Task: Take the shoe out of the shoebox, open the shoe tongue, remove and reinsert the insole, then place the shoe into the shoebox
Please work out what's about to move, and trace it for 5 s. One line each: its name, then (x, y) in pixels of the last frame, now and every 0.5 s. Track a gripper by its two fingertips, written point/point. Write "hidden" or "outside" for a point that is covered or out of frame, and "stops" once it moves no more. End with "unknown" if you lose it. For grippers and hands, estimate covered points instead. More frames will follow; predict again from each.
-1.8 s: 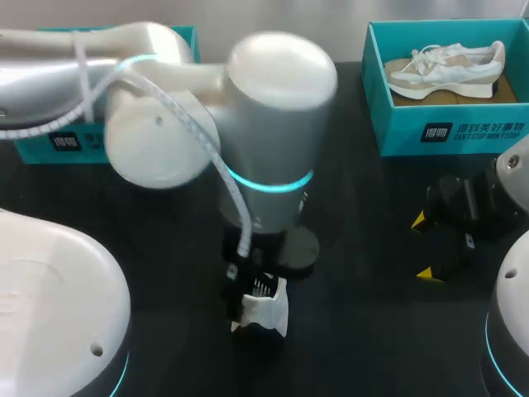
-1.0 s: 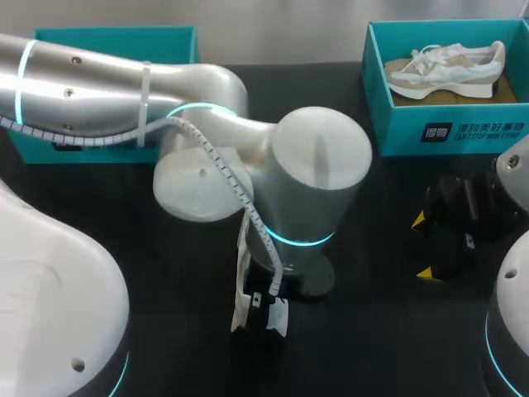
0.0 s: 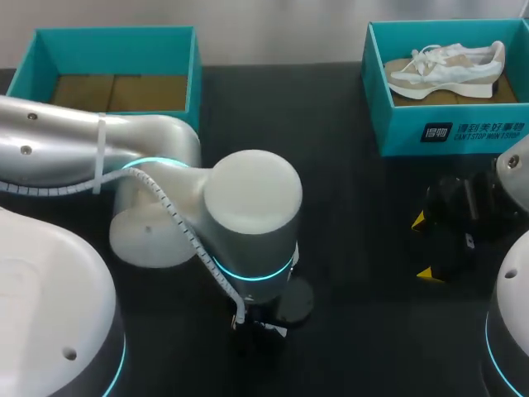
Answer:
white sneaker with black logo: (265, 270) (268, 263) (268, 249) (261, 209) (254, 169) (244, 135) (233, 104) (222, 74) (161, 17) (155, 14) (100, 3)
robot's left gripper: (259, 308)/(246, 355) (257, 319)/(249, 352) (254, 332)/(252, 341) (254, 308)/(252, 316) (243, 251)/(241, 259) (233, 189)/(231, 197) (233, 178)/(231, 186) (213, 134)/(212, 141) (155, 69)/(154, 76) (146, 67)/(145, 74) (92, 32)/(91, 38)

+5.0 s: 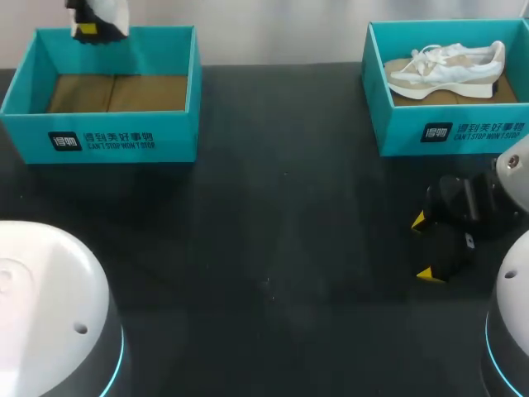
white sneaker with black logo: (103, 3) (61, 3) (51, 2) (43, 2) (38, 2) (32, 2) (29, 2) (39, 7) (55, 21) (68, 34) (75, 46)
robot's left gripper: (96, 33)/(95, 39) (48, 22)/(47, 28) (20, 18)/(15, 24) (10, 20)/(4, 25) (8, 18)/(2, 24) outside outside outside outside (4, 42)/outside (6, 42)/outside

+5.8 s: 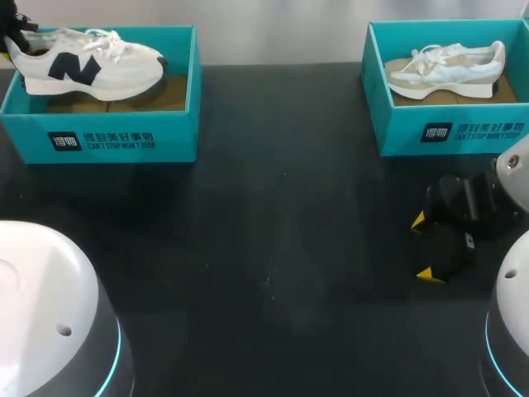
white sneaker with black logo: (86, 65) (92, 71) (99, 76) (101, 85) (103, 95) (105, 103) (110, 108) (114, 111) stops
robot's left gripper: (24, 67)/(17, 66) (33, 75)/(25, 75) (37, 80)/(29, 79) (44, 90)/(37, 89) (41, 102)/(34, 101) (43, 111)/(36, 110) (49, 118)/(41, 117) (56, 121)/(50, 121) (57, 126)/(50, 125) (55, 122)/(48, 122) (58, 129)/(51, 128)

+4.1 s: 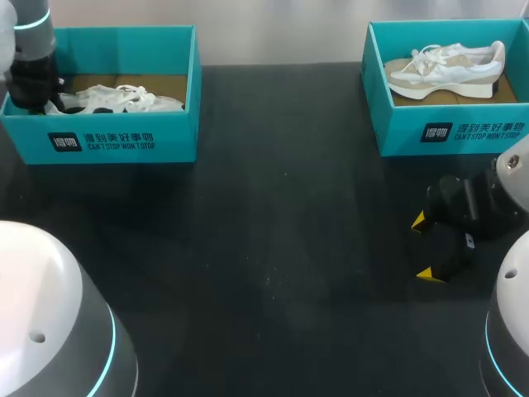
robot's left gripper: (57, 127)/(50, 126) (54, 122)/(47, 121) (58, 129)/(51, 128) (65, 125)/(44, 122) (68, 104)/(29, 102) (55, 85)/(13, 84) (31, 77)/outside (20, 79)/outside stops
robot's right gripper: (421, 280)/(416, 237) (421, 280)/(416, 237) (421, 280)/(416, 237) (421, 280)/(416, 237) (421, 280)/(416, 237) (421, 280)/(416, 237) (421, 280)/(416, 237) (421, 280)/(416, 237) (423, 274)/(420, 233) (419, 213)/(429, 177) (440, 142)/(457, 114)

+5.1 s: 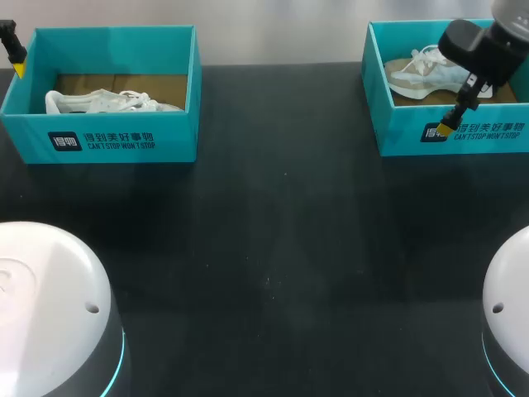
robot's right gripper: (441, 138)/(457, 111) (438, 122)/(459, 95) (454, 63)/(491, 45) (452, 54)/(489, 39) (465, 40)/(508, 33) (463, 37)/(505, 32) (473, 48)/(513, 40) (482, 55)/(517, 47) (489, 57)/(513, 52) (487, 63)/(515, 57) (484, 69)/(509, 64)

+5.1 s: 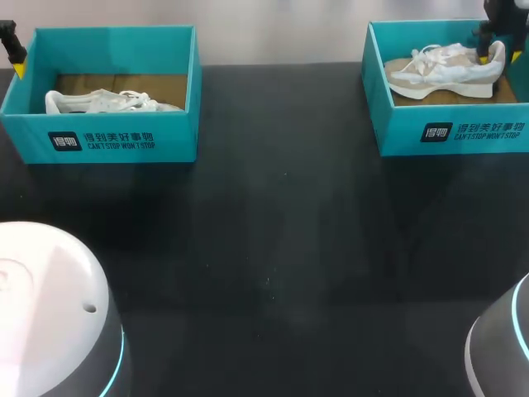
white and beige sneaker: (446, 71) (446, 71) (446, 71) (444, 70) (444, 65) (450, 52) (460, 41) (465, 24) (449, 28) (434, 31) (418, 35)
robot's right gripper: (485, 70)/(508, 66) (484, 76)/(508, 73) (482, 80)/(506, 78) (493, 81)/(499, 80) (494, 75)/(501, 74) (504, 58)/(510, 57) (516, 45)/(523, 44) (525, 24)/outside (518, 10)/(526, 7) (495, 18)/(504, 16) (493, 29)/(502, 27)

